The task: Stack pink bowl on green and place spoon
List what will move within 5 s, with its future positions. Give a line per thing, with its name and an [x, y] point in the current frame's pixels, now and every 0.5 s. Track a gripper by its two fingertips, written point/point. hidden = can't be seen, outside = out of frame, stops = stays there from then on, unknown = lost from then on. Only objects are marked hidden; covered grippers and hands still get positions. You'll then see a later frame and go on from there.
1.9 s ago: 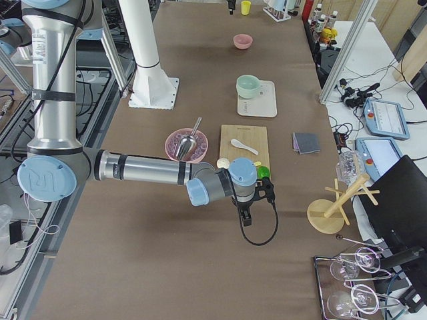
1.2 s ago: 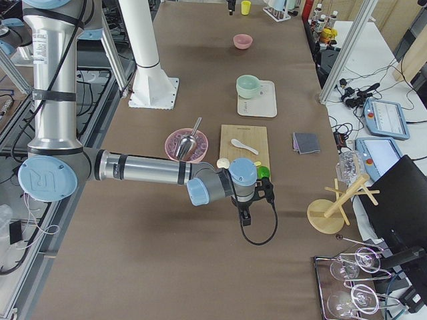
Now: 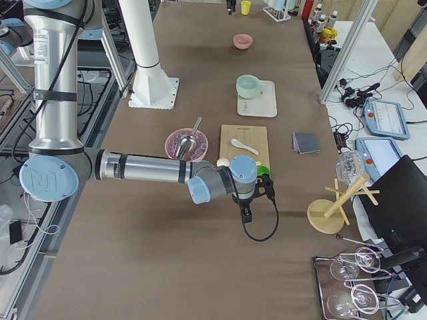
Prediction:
small pink bowl: [243, 41] [243, 41] [243, 41] [246, 43] [252, 46] [257, 49] [255, 60] [253, 71] [251, 77] [249, 80] [249, 81]
robot's left gripper: [230, 15]/[226, 18] [229, 20]/[226, 23] [234, 31]/[233, 33] [238, 37]/[237, 40] [240, 41]/[240, 41] [252, 48]/[252, 48] [253, 63]/[253, 63] [249, 71]/[249, 71] [245, 73]/[246, 75] stops
robot's right gripper: [240, 197]/[246, 218] [240, 195]/[246, 216] [242, 192]/[249, 213] [246, 184]/[254, 203] [249, 166]/[256, 184] [249, 141]/[252, 157] [245, 139]/[245, 153] [243, 142]/[243, 154] [242, 143]/[242, 153] [244, 141]/[243, 153] [248, 143]/[247, 154]

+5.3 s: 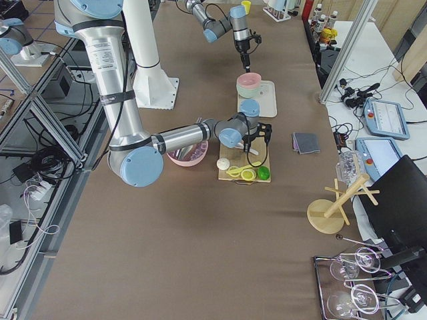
white spoon: [244, 146] [246, 138] [248, 118] [250, 98] [252, 82] stops
robot's left gripper: [243, 71]/[246, 75] [242, 70]/[244, 73] [237, 55]/[237, 58] [241, 47]/[241, 50] [242, 45]/[242, 49] [244, 35]/[242, 40] [241, 14]/[238, 17] [233, 9]/[230, 12] stops
robot's right gripper: [248, 147]/[247, 153] [250, 137]/[249, 140] [253, 90]/[252, 93] [255, 74]/[254, 76] [256, 73]/[252, 83] [268, 120]/[269, 136] [278, 178]/[285, 198] [275, 190]/[283, 212] stops

